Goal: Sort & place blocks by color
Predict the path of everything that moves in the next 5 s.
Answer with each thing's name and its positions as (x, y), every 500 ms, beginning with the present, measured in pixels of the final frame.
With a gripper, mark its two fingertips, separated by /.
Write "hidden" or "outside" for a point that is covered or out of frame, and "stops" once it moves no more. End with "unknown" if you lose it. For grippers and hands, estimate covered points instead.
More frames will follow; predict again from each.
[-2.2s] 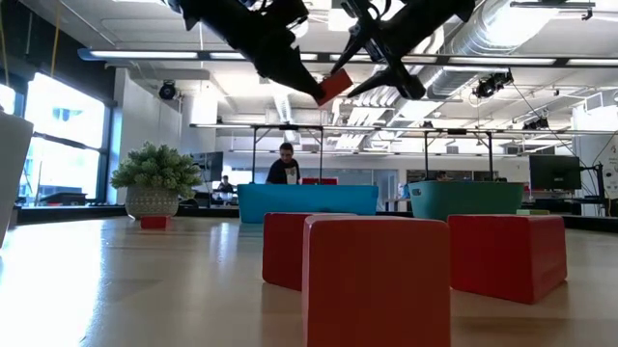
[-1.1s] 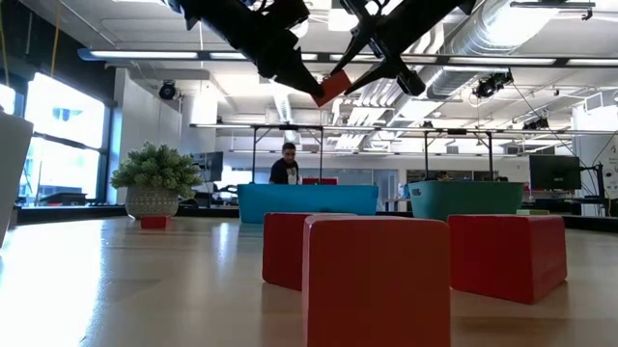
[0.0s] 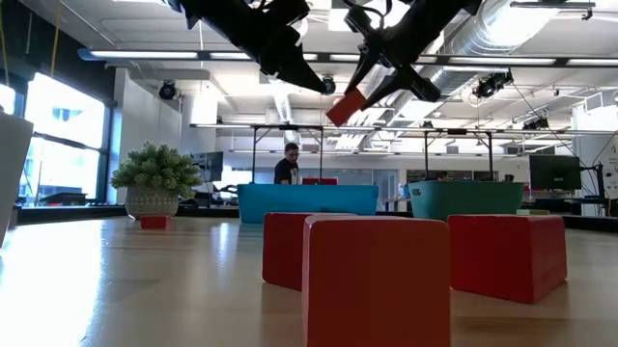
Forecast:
red rectangular block: (347, 107) (351, 112) (392, 134) (432, 156) (455, 175) (468, 183) hidden hidden hidden hidden hidden
robot's left gripper: (321, 89)/(324, 90) (320, 89)/(323, 91) (320, 90)/(323, 91) (306, 94)/(311, 98) (301, 98)/(306, 101) (301, 98)/(306, 102) (301, 98)/(306, 102) (305, 96)/(310, 99) (301, 97)/(308, 95) (314, 69)/(321, 53) (295, 16)/outside
robot's right gripper: (348, 97)/(357, 106) (352, 102)/(363, 110) (388, 131)/(399, 136) (428, 149)/(438, 150) (450, 168)/(460, 168) (463, 180)/(473, 178) (457, 181)/(477, 180) (434, 149)/(454, 151) (415, 120)/(437, 127) (415, 111)/(436, 119) (416, 109)/(436, 117)

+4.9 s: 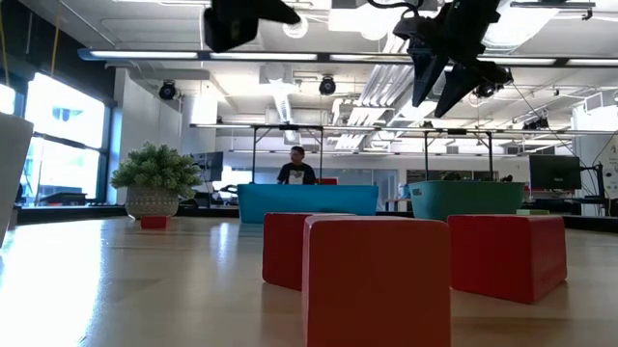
robot's left gripper: (300, 25)/outside (265, 30)/outside (286, 75)/(308, 25) (292, 164)/(319, 128) (303, 175)/(329, 152) (208, 144)/(223, 143) (167, 129)/(188, 133) (169, 137)/(194, 140) (151, 157)/(178, 161) (146, 189)/(175, 191) (142, 207)/(171, 207)

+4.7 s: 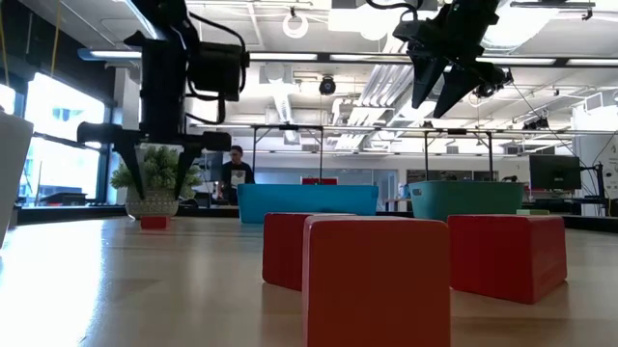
flat red block: (154, 223) (154, 223) (145, 223) (137, 219) (154, 169) hidden hidden hidden hidden hidden hidden
robot's left gripper: (145, 196)/(174, 197) (141, 214)/(171, 213) (124, 228)/(154, 228) (136, 226)/(151, 226) (173, 173)/(181, 171) (57, 103)/(47, 88) outside outside outside outside outside
robot's right gripper: (415, 110)/(434, 118) (415, 110)/(435, 118) (415, 110)/(434, 118) (415, 110)/(434, 117) (415, 109)/(435, 117) (422, 98)/(440, 110) (451, 72)/(471, 93) (511, 61)/(541, 84) (591, 81)/outside (554, 35)/(578, 97) (537, 54)/(517, 110)

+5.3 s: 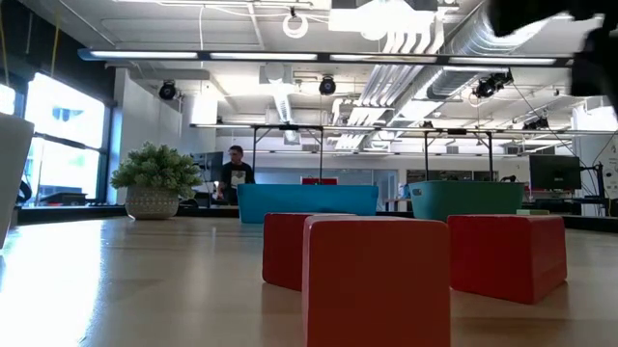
flat red block: hidden hidden hidden hidden hidden (576, 126) (465, 105) (405, 107) (426, 133) (451, 173) hidden
robot's left gripper: outside outside outside outside outside outside (81, 80)/(48, 44) (177, 76)/(177, 56) (196, 92)/(204, 79) (200, 100)/(212, 88) (200, 101)/(211, 89)
robot's right gripper: outside outside outside outside outside outside (422, 103)/(436, 116) (374, 90)/(382, 96) (411, 129)/(417, 129) (444, 172)/(450, 170) (457, 189)/(463, 187)

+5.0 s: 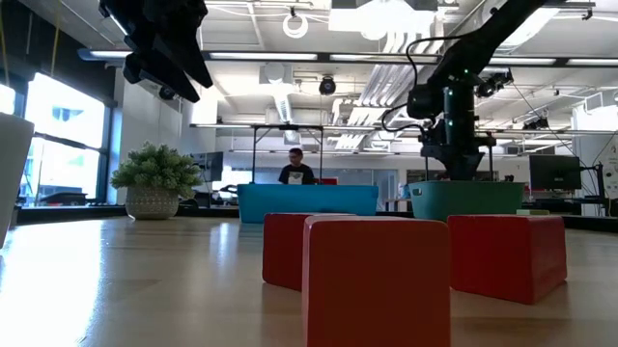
robot's left gripper: (200, 101)/(211, 89) (200, 100)/(211, 89) (199, 104)/(217, 91) (250, 56)/(257, 25) (283, 12)/outside (308, 69)/(272, 40) (328, 145)/(289, 135) (332, 190)/(285, 195) (357, 222)/(300, 244) (347, 240)/(292, 266) (336, 246)/(313, 254)
robot's right gripper: (457, 189)/(463, 187) (458, 190)/(472, 186) (437, 145)/(452, 146) (418, 105)/(436, 114) (411, 84)/(433, 98) (414, 70)/(436, 87) stops

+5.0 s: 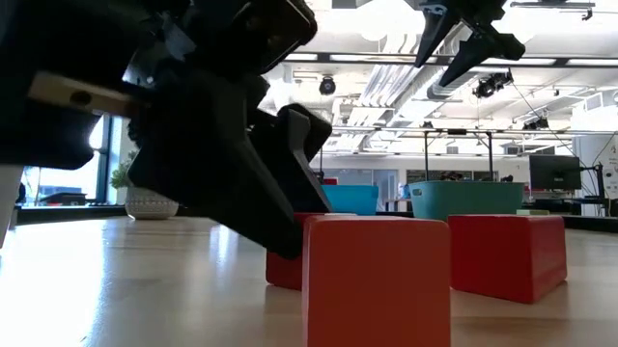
red cube: (311, 253) (325, 181) (214, 113) (89, 80) hidden hidden hidden hidden hidden hidden hidden
robot's left gripper: (336, 246)/(313, 254) (339, 184)/(332, 182) (259, 78)/(253, 72) (96, 95)/(76, 88) outside outside outside outside outside outside outside
robot's right gripper: (418, 69)/(440, 86) (418, 71)/(440, 86) (418, 80)/(439, 93) (427, 91)/(434, 103) (471, 130)/(458, 137) (491, 149)/(471, 155) (504, 149)/(479, 153) (488, 154)/(459, 155) (483, 164)/(454, 167) (489, 199)/(460, 202) (489, 208)/(462, 210)

